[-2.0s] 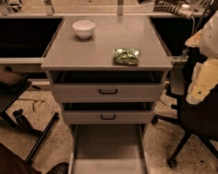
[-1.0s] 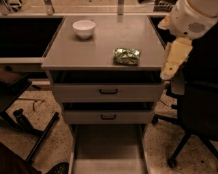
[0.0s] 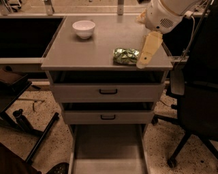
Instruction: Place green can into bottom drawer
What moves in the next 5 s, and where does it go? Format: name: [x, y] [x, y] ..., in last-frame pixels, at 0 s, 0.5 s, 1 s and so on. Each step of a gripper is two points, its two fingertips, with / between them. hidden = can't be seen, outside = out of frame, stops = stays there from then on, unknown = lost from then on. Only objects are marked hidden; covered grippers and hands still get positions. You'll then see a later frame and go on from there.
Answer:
green can: [126, 56] [126, 56] [126, 56] [126, 56] [126, 56] [126, 57] [125, 57] [127, 57] [134, 57] [145, 61] [148, 78]
robot gripper: [140, 67]/[136, 20] [133, 69]/[134, 27] [128, 70]/[131, 32] [123, 70]/[128, 35] [118, 70]/[125, 39] [119, 72]/[126, 42] [121, 73]/[127, 45] [123, 70]/[128, 50] [131, 71]/[134, 50] [142, 75]/[143, 54] [146, 92]/[143, 70]

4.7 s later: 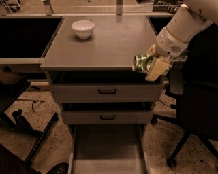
green can: [152, 65] [146, 84] [138, 96] [129, 108] [122, 125] [113, 143] [107, 148] [103, 146] [94, 140] [91, 131] [92, 132]
robot gripper: [149, 80]/[147, 57] [145, 98]/[141, 76] [138, 109]/[132, 88] [130, 120]/[124, 100] [123, 137]/[118, 118] [113, 154]/[109, 136] [106, 159]/[103, 140] [102, 156]/[99, 138] [94, 150]/[93, 134] [89, 139]/[91, 126] [90, 139]/[93, 126]

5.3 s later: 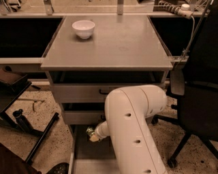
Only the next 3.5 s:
green can: [94, 134] [96, 135] [98, 137] [106, 142] [110, 145] [113, 145] stops
robot gripper: [92, 140]/[95, 129] [93, 142]/[97, 131] [95, 143]/[99, 133] [103, 147]/[108, 138] [107, 149]/[112, 140] [109, 150]/[114, 140] stops

